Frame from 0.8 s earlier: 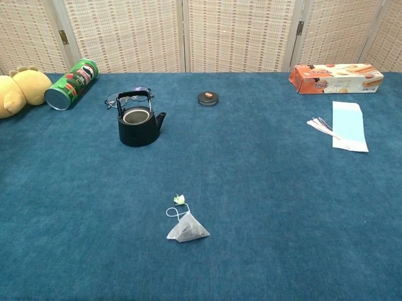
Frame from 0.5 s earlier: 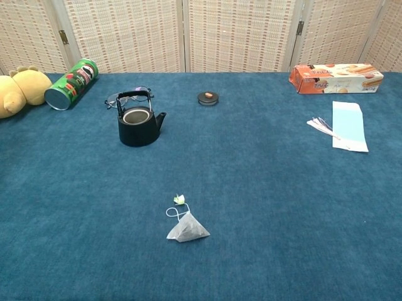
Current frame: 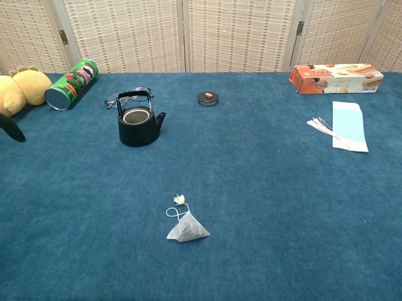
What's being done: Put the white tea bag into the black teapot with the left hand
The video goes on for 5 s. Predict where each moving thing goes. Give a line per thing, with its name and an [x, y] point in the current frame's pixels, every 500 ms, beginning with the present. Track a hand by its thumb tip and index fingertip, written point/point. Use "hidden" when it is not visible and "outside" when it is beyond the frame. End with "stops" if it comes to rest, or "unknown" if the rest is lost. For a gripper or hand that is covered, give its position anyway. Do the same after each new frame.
white tea bag: [187, 228] [187, 228] [187, 228] [187, 228] [187, 228] [187, 228] [187, 228] [167, 175] [152, 119] [152, 112] [139, 113]
left robot hand: [0, 169]/[24, 140] [79, 194]/[98, 172] [135, 201]/[150, 186] [165, 203]/[176, 191] [175, 205]/[180, 198] [174, 204]/[175, 200] [166, 180]/[166, 177] [147, 109]/[146, 105] [137, 39]/[135, 35] [135, 26]/[133, 22] [121, 41]/[120, 37]

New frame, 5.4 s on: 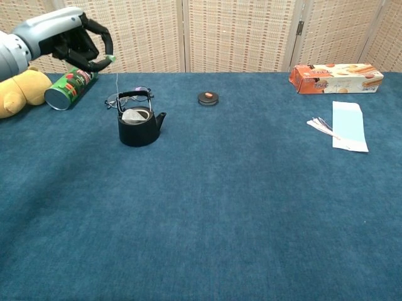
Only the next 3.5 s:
white tea bag: [133, 116] [132, 117] [132, 117] [132, 117] [132, 117] [132, 120] [131, 126] [131, 127]
left robot hand: [111, 60]/[109, 56] [105, 134]/[104, 130] [86, 151]/[108, 131] [70, 147]/[100, 114] [98, 127]/[124, 102] [107, 140]/[130, 118] [113, 152]/[133, 126] [99, 118]/[123, 85]

